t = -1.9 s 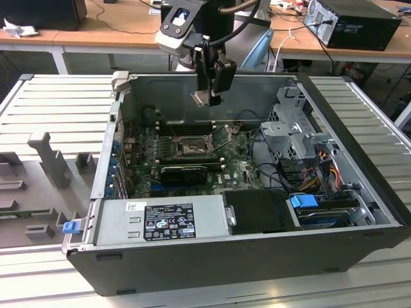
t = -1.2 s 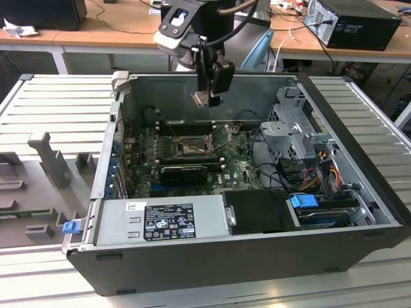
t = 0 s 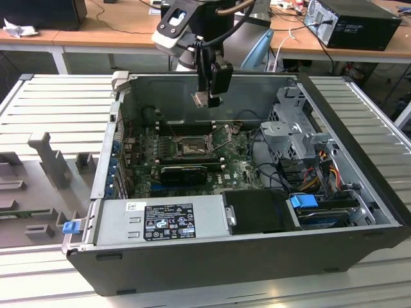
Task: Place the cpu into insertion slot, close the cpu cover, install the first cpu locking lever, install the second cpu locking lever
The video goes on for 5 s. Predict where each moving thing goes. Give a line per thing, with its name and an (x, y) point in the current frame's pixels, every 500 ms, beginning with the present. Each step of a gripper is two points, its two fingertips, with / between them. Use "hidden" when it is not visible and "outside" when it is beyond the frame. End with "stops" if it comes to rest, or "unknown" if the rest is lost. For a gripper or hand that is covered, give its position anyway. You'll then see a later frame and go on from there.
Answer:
silver square cpu: (205, 99) (205, 99) (205, 100) (205, 101) (205, 103) (205, 105) (205, 107) (205, 109) (205, 111) stops
gripper: (212, 108)/(205, 94) (212, 108)/(205, 94) (212, 108)/(205, 95) (212, 110)/(205, 96) (212, 111)/(205, 98) (212, 114)/(205, 100) (211, 116)/(204, 103) (210, 119)/(205, 105) (209, 120)/(205, 106) stops

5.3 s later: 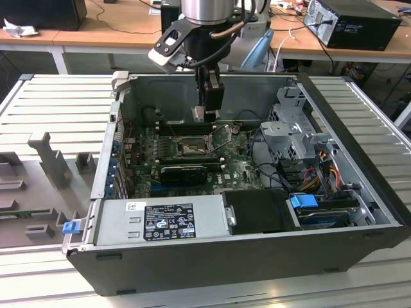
silver square cpu: (205, 114) (205, 114) (205, 115) (205, 116) (205, 117) (204, 119) (204, 120) (204, 123) (204, 126) stops
gripper: (209, 123)/(205, 109) (209, 123)/(205, 110) (209, 124)/(205, 111) (209, 125)/(205, 112) (208, 127)/(205, 113) (208, 128)/(205, 114) (208, 130)/(204, 116) (207, 133)/(204, 119) (207, 135)/(204, 121) stops

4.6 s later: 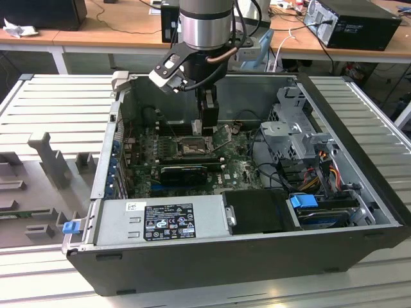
silver square cpu: (204, 128) (203, 129) (203, 131) (203, 132) (202, 133) (201, 134) (199, 136) (196, 139) (194, 141) stops
gripper: (207, 137)/(204, 123) (207, 139)/(204, 125) (206, 141)/(204, 127) (206, 141)/(203, 126) (205, 143)/(203, 129) (204, 143)/(202, 130) (202, 145)/(200, 132) (197, 149)/(195, 135) (196, 150)/(194, 137) stops

